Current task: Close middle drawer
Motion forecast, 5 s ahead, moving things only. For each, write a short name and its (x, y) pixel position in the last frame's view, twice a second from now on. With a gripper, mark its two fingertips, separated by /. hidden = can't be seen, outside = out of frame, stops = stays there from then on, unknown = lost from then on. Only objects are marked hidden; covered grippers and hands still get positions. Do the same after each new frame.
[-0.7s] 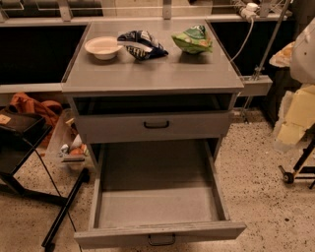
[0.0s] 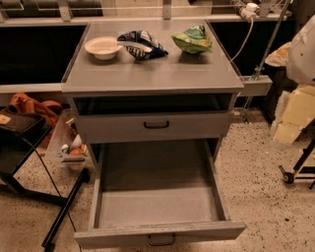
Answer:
grey drawer with black handle: (158, 192) (158, 192) (158, 192) (158, 192) (158, 192) (158, 192) (158, 192) (158, 192) (158, 192) (158, 192) (158, 184)
robot gripper: (266, 61)/(277, 148) (255, 87)/(261, 166) (243, 114)/(246, 185) (236, 132)/(236, 197) (237, 142)/(234, 206) (238, 159)/(232, 220) (238, 172)/(230, 229) (237, 180)/(227, 234) (234, 182)/(224, 235) (231, 184)/(222, 233) (223, 189)/(218, 219)

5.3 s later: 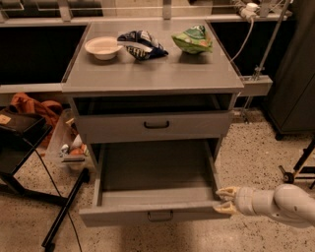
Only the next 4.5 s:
grey drawer with black handle: (157, 176) (157, 162) (156, 149) (156, 148) (156, 147) (155, 146) (155, 145) (155, 135) stops
robot gripper: (217, 192)/(214, 208) (216, 186)/(214, 196) (215, 180)/(214, 184) (210, 180)/(209, 183) (204, 179)/(204, 182) (199, 177)/(198, 184) (194, 173)/(193, 190) (201, 157)/(198, 199) (206, 156)/(202, 198) (220, 153)/(216, 195)

